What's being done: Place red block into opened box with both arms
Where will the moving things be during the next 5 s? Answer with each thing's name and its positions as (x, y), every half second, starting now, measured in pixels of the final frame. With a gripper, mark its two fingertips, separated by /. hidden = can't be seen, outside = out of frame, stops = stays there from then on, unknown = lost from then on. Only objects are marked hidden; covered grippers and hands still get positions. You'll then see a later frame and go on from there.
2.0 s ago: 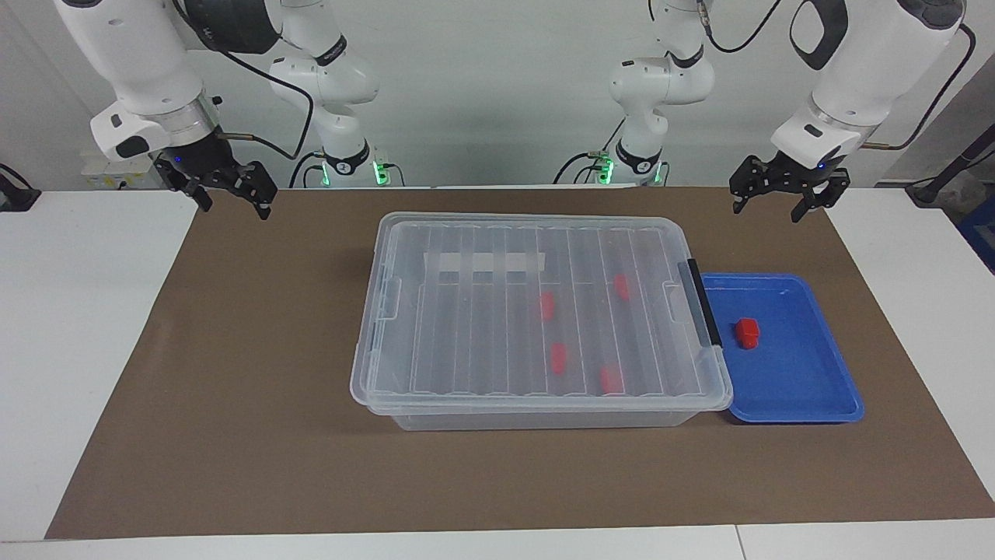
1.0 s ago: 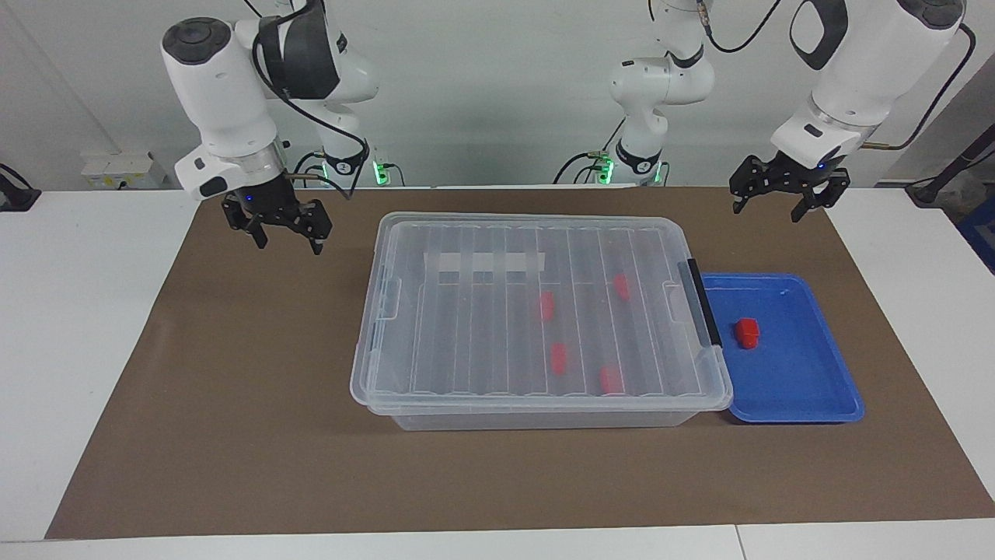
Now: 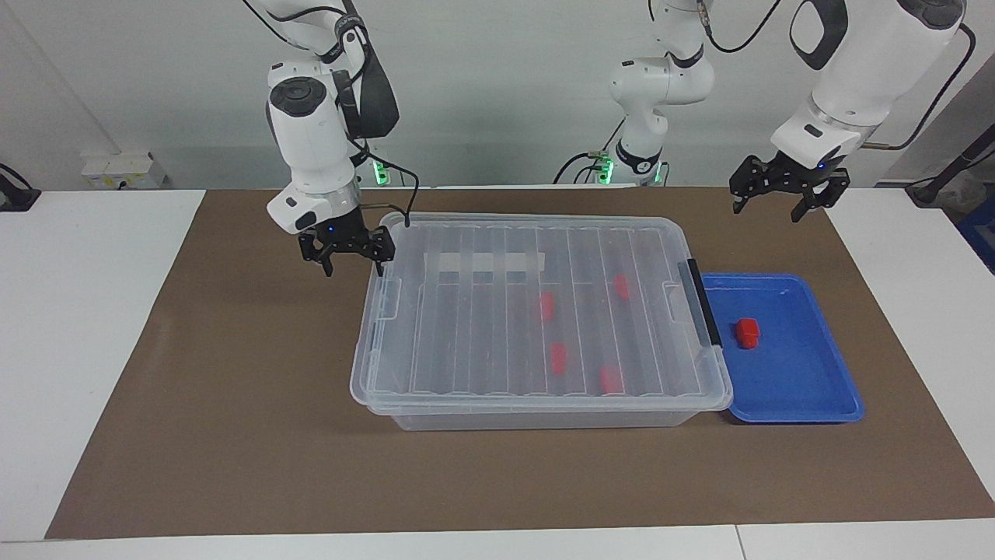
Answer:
clear plastic lid: (538, 308) (534, 308) (471, 308) (414, 307) (400, 306) stops
red block: (748, 333) (748, 333) (748, 333) (748, 333) (748, 333) (748, 333) (748, 333) (748, 333) (751, 334) (755, 334) (775, 299)
robot's left gripper: (741, 209)/(795, 216) (741, 209)/(795, 216) (740, 207)/(794, 215) (743, 205)/(797, 212) (777, 251)/(831, 255) (753, 311)/(800, 314) (742, 321)/(785, 323) (737, 324)/(776, 326) (741, 327)/(764, 328) (746, 329)/(761, 328) (765, 291)/(781, 290)
robot's right gripper: (331, 273)/(379, 273) (326, 273)/(372, 274) (262, 279)/(310, 277) (204, 279)/(255, 274) (198, 280)/(250, 274) (197, 257)/(252, 258) (223, 225)/(281, 232) (215, 216)/(270, 227) (219, 221)/(272, 231) stops

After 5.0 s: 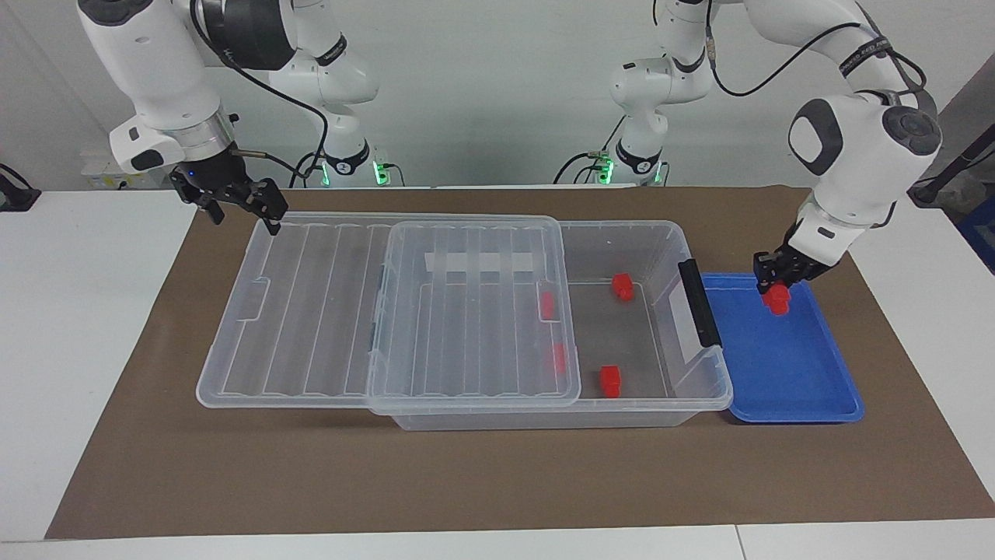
red block: (776, 299) (694, 280) (657, 294) (622, 322) (613, 334) stops
robot's left gripper: (764, 290)/(781, 289) (678, 275)/(694, 271) (620, 304)/(635, 302) (607, 321)/(621, 319) (604, 330)/(617, 328) (596, 328)/(634, 321) (675, 246)/(723, 238) (764, 210)/(815, 212) stops
robot's right gripper: (221, 220)/(274, 230) (224, 220)/(277, 230) (217, 223)/(268, 233) (206, 260)/(216, 263) (209, 282)/(209, 282) (221, 285)/(221, 285) (224, 285)/(225, 285) (229, 285)/(229, 285) (236, 285)/(236, 286) (223, 288)/(223, 288) (244, 289)/(245, 289)

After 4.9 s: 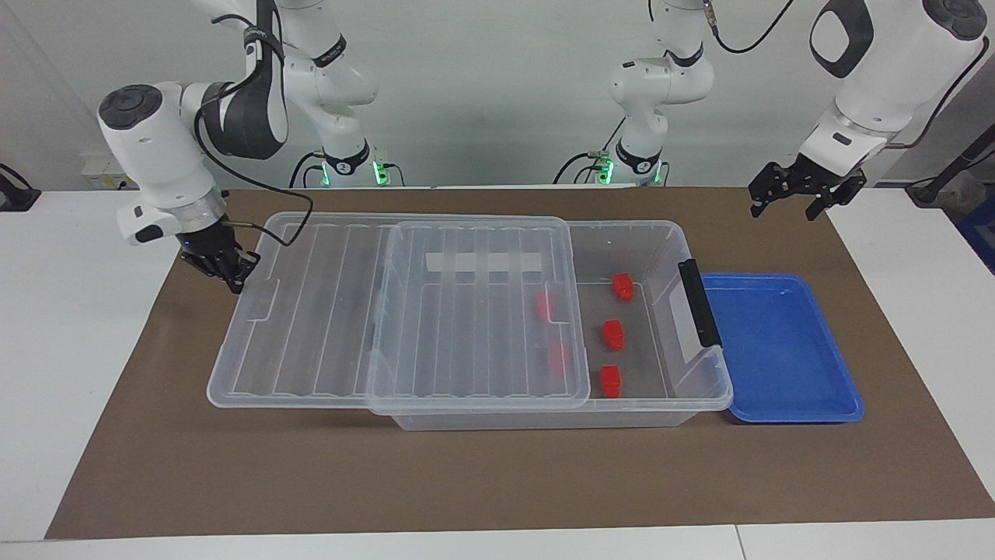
clear plastic lid: (409, 306) (469, 306) (508, 306) (525, 306) (532, 308) stops
robot's left gripper: (759, 212)/(810, 214) (759, 212)/(810, 214) (759, 212)/(810, 214) (759, 212)/(810, 214) (760, 214)/(811, 217) (769, 209)/(825, 211) (776, 208)/(832, 209) stops
robot's right gripper: (238, 289)/(238, 289) (299, 282)/(299, 282) (339, 276)/(340, 276) (354, 273)/(354, 273) (366, 274)/(366, 274) (363, 274)/(364, 274) (273, 260)/(308, 261) (208, 222)/(266, 227) (197, 215)/(253, 222) (201, 209)/(255, 217) (204, 208)/(259, 215)

